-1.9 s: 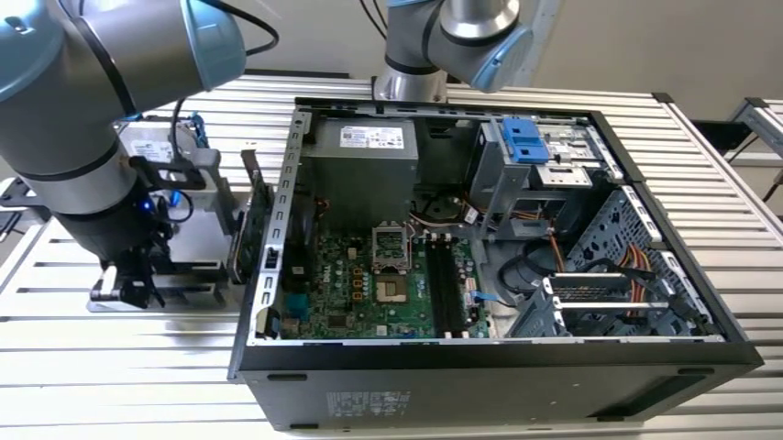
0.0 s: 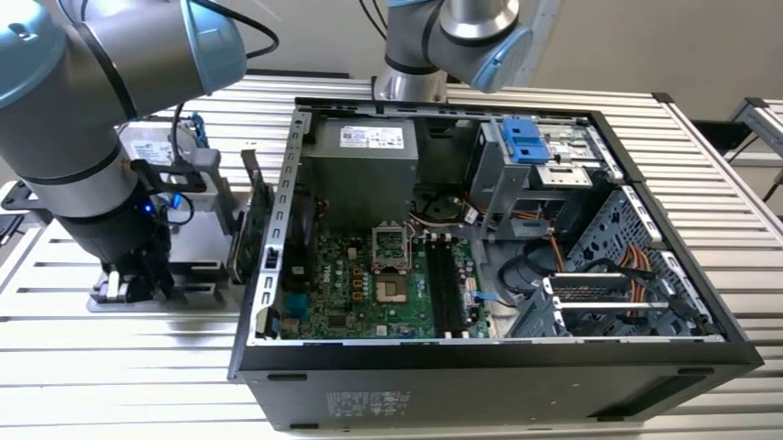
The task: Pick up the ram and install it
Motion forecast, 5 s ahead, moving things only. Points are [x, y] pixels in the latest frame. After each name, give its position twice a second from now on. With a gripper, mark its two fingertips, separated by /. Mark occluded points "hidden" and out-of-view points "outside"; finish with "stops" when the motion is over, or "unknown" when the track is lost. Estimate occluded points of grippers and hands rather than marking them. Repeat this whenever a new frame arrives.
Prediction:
gripper: [168, 258]/[147, 319] [162, 292]/[162, 292] [162, 292]/[162, 292] [162, 292]/[162, 292] [162, 293]/[162, 293] [161, 292]/[161, 292] stops

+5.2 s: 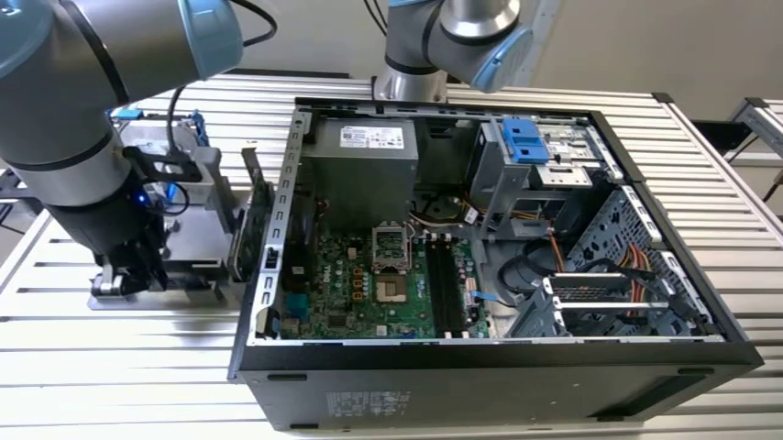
RAM stick: [148, 286] [147, 284] [146, 283] [145, 282] [145, 280] [144, 279] [143, 277] [142, 275] stops
gripper: [157, 286]/[157, 286] [156, 285]/[156, 285] [156, 284]/[156, 284] [155, 282]/[155, 282] [154, 281]/[154, 281] [153, 280]/[153, 280] [152, 278]/[152, 278] [151, 277]/[151, 277] stops

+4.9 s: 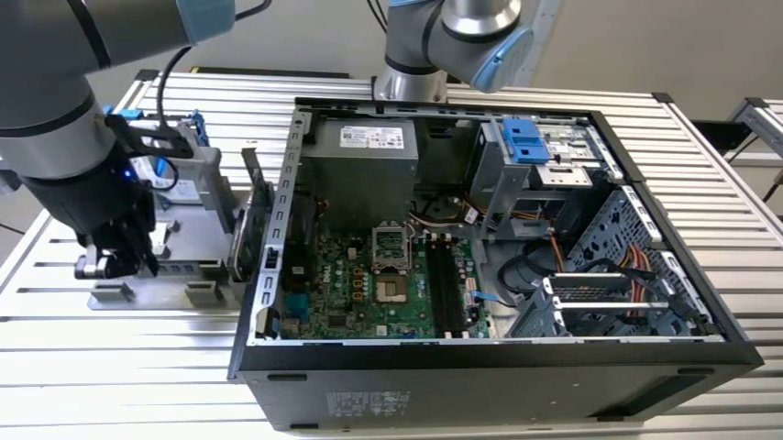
RAM stick: [139, 270] [138, 269] [136, 267] [135, 265] [134, 264] [133, 262] [131, 260] [130, 258] [129, 256] stops
gripper: [148, 272]/[148, 272] [147, 271]/[147, 271] [146, 270]/[146, 270] [145, 268]/[145, 268] [144, 266]/[144, 266] [142, 264]/[142, 264] [141, 262]/[141, 262] [140, 260]/[140, 260] [138, 258]/[138, 258] stops

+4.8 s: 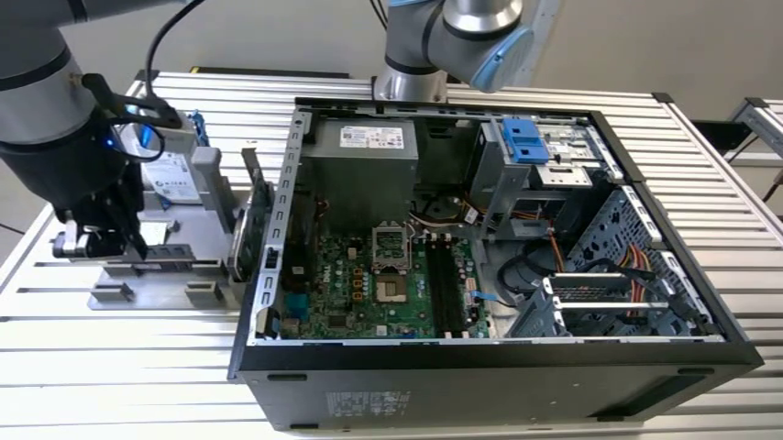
RAM stick: [127, 253] [126, 251] [124, 249] [122, 247] [121, 245] [119, 242] [117, 240] [116, 237] [114, 235] [113, 232] [111, 229]
gripper: [136, 255]/[136, 255] [135, 253]/[135, 253] [133, 251]/[133, 251] [132, 249]/[132, 249] [131, 247]/[131, 247] [130, 245]/[130, 245] [128, 243]/[128, 243] [126, 240]/[126, 240] [124, 237]/[124, 237] stops

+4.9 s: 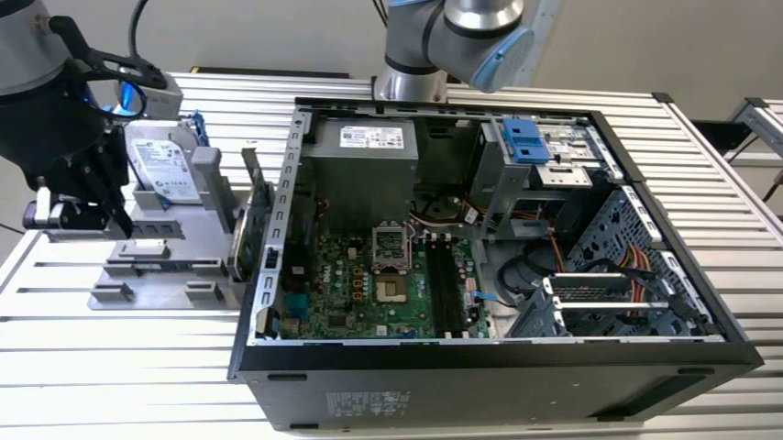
RAM stick: [111, 230] [109, 227] [107, 225] [105, 222] [104, 219] [101, 216] [99, 214] [96, 211] [94, 207] [92, 204] [89, 202]
gripper: [121, 232]/[121, 232] [119, 230]/[119, 230] [117, 227]/[117, 227] [116, 224]/[116, 224] [114, 221]/[114, 221] [112, 219]/[112, 219] [110, 216]/[110, 216] [108, 213]/[108, 213] [106, 209]/[106, 209] [103, 206]/[103, 206] [101, 203]/[101, 203]

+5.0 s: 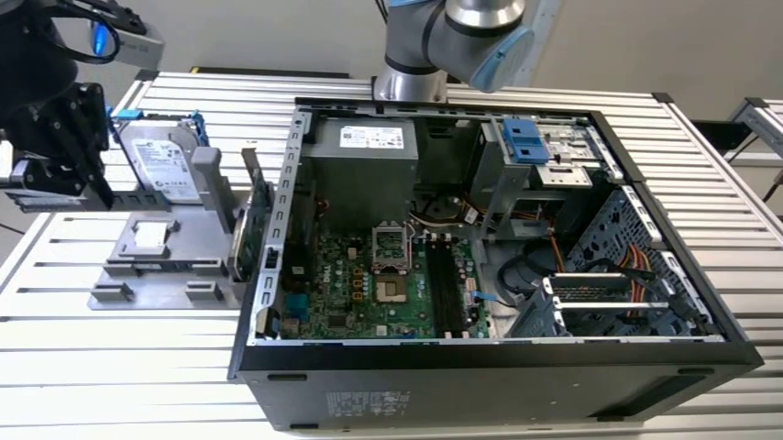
RAM stick: [89, 202] [86, 198] [83, 194] [81, 191] [79, 189] [80, 188] [82, 188] [85, 187] [87, 187] [96, 187] [105, 187]
gripper: [101, 203]/[101, 203] [99, 199]/[99, 199] [97, 196]/[97, 196] [95, 193]/[95, 193] [93, 190]/[93, 190] [92, 189]/[92, 189] [92, 189]/[92, 189] [92, 189]/[92, 189] [97, 189]/[97, 189] [105, 189]/[105, 189] [115, 189]/[115, 189]

